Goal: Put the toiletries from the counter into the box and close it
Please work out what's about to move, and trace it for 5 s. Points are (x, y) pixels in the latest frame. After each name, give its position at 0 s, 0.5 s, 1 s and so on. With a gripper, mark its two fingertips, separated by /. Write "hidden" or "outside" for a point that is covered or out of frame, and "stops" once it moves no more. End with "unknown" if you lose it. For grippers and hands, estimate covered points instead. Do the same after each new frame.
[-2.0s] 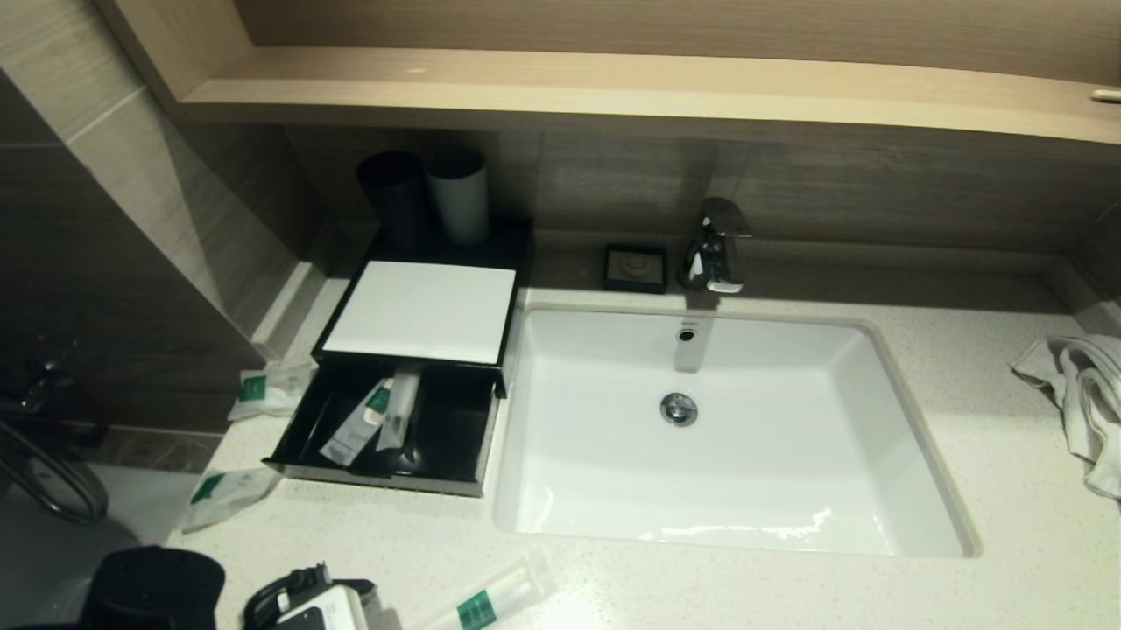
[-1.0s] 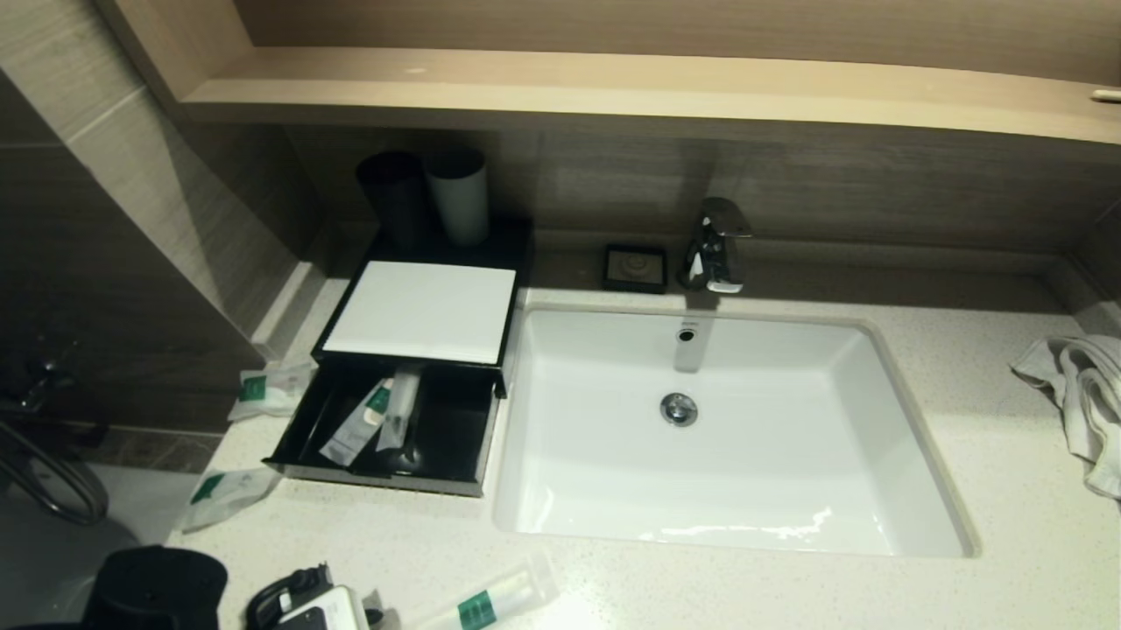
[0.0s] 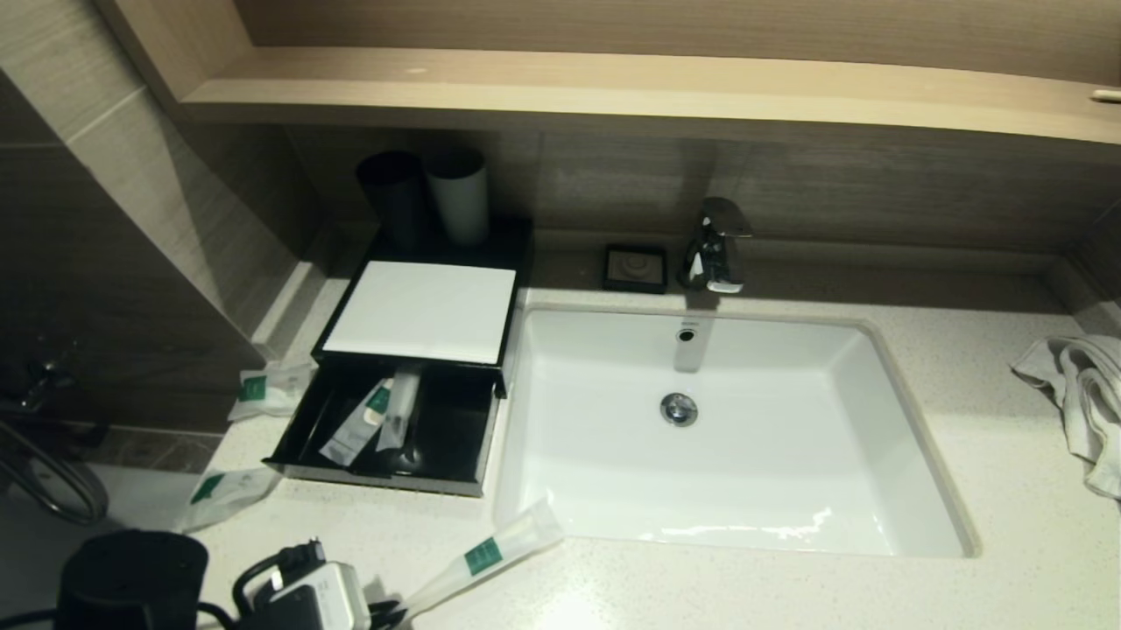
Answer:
long wrapped toothbrush packet: (476, 562) (446, 510) (415, 458) (383, 419) (344, 435) (324, 447) (347, 444) (358, 430) (364, 420) (370, 411) (371, 409)
robot's left gripper: (399, 608)/(400, 611) (414, 522)/(416, 524) (398, 464)/(401, 465) (354, 439)/(357, 440) (315, 458)/(318, 459) (293, 475)/(295, 475) (322, 473)/(325, 473) (342, 464)/(344, 465) (354, 448)/(356, 448) (365, 430)/(368, 430) (362, 418)/(365, 419)

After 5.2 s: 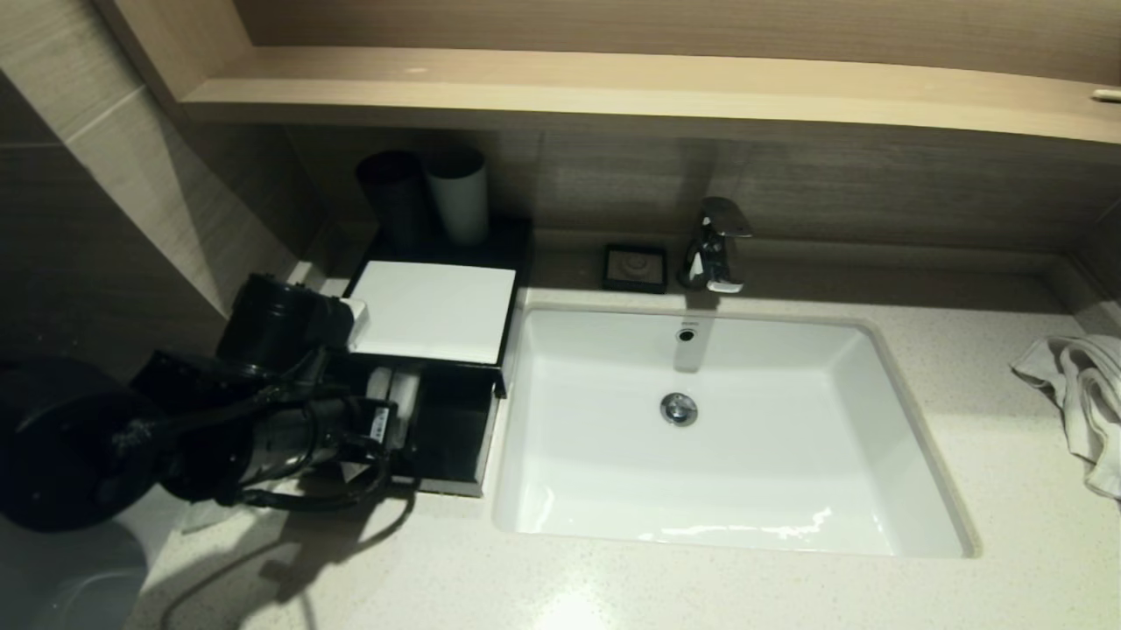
robot's left gripper: (364, 414)/(367, 414) (376, 406)/(378, 407) (371, 401)/(373, 401) (370, 395)/(372, 396) (351, 387)/(393, 395) (328, 375)/(404, 388) (303, 350)/(397, 363) (271, 336)/(377, 348) (186, 327)/(302, 333) (197, 346)/(225, 347) (154, 406)/(157, 406)

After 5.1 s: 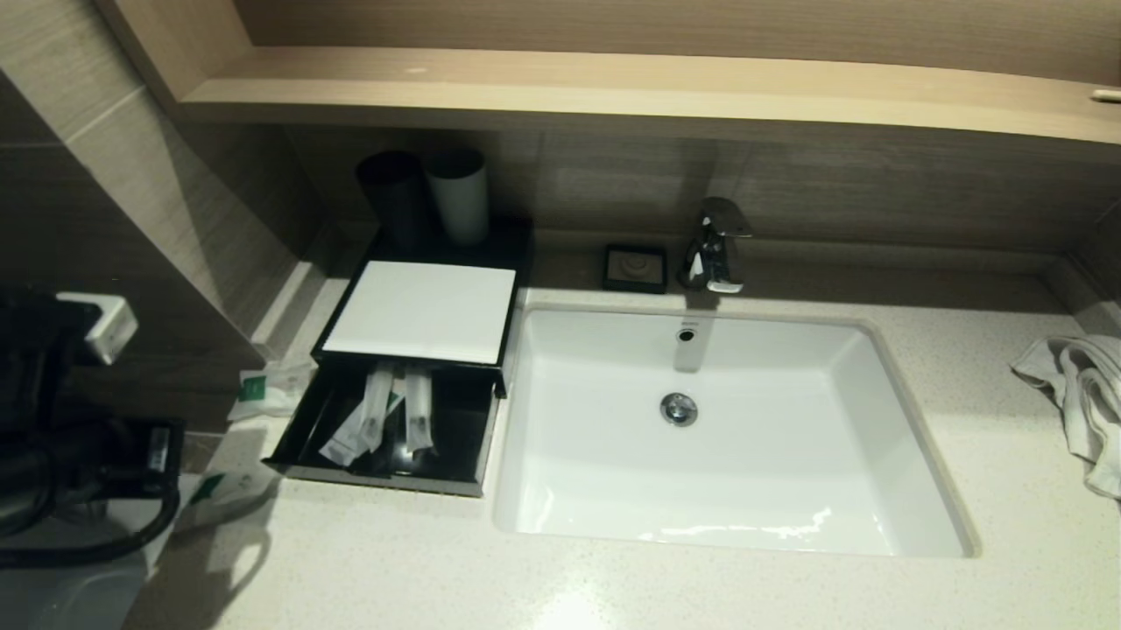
robot's left gripper: (149, 432)/(152, 433) (178, 493)/(181, 493) (184, 500)/(187, 500) (202, 489)/(205, 489) (203, 490)/(206, 490) (172, 494)/(241, 490) (146, 496)/(246, 487) (142, 504)/(253, 494) (144, 512)/(258, 502) (152, 508)/(264, 498) (156, 508)/(267, 498)

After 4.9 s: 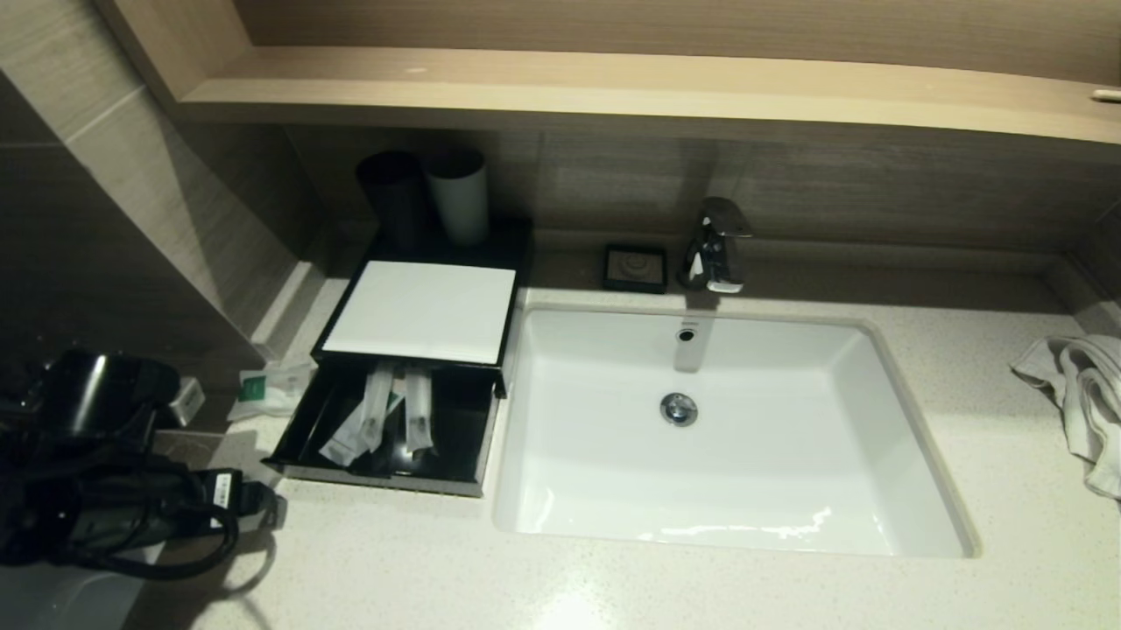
small white sachet with green label: (228, 495) (228, 495) (231, 495) (224, 472) (209, 432) (275, 378) (360, 373) (391, 391) (413, 411) (435, 430) (447, 423)
robot's left gripper: (156, 508)/(267, 498) (160, 505)/(270, 494) (191, 501)/(245, 496) (215, 493)/(218, 493) (202, 432)/(205, 432) (270, 364)/(272, 364) (362, 358)/(365, 358) (398, 383)/(401, 383) (415, 405)/(418, 405) (438, 434)/(441, 435) (450, 431)/(453, 431)

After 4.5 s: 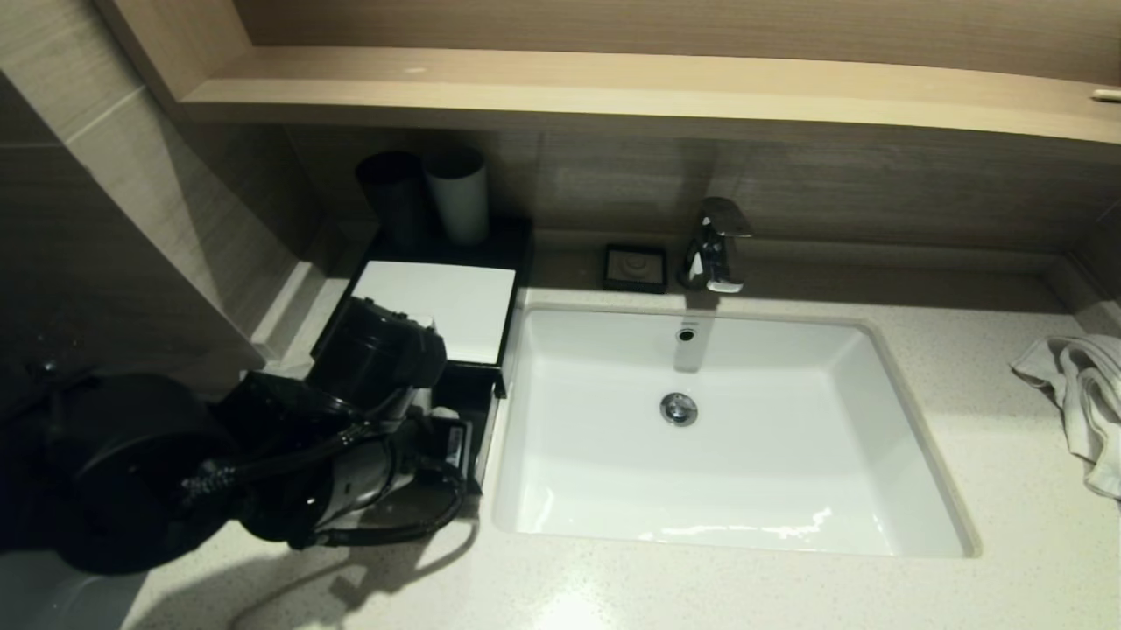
small white sachet with green label: (434, 430) (446, 423) (455, 413) (455, 402) stops
robot's left gripper: (437, 432)/(440, 432) (450, 432)/(452, 432) (460, 424)/(462, 424) (457, 412)/(459, 412) (441, 403)/(477, 407) (416, 386)/(489, 391) (399, 378)/(464, 383) (383, 373)/(385, 373) (267, 363)/(270, 363) (258, 369)/(260, 369) (251, 373)/(254, 372)

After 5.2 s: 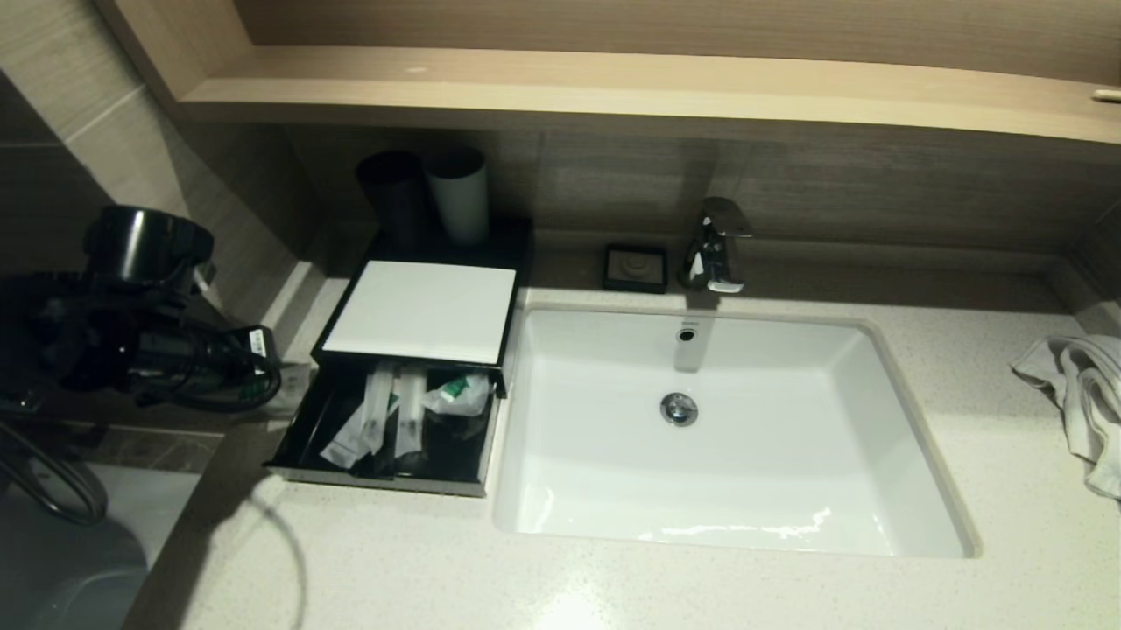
small white sachet with green label: (270, 390) (270, 390) (270, 390) (270, 390) (270, 390) (270, 390) (270, 389) (265, 380) (272, 368) (325, 376) (379, 396)
robot's left gripper: (246, 372)/(249, 371) (224, 373)/(282, 362) (217, 384)/(298, 368) (206, 391)/(296, 372) (202, 396)/(296, 376) (201, 398)/(295, 378) (230, 396)/(269, 388) (243, 388)/(252, 386) (240, 345)/(243, 344) (289, 310)/(292, 310) (367, 386)/(369, 386)

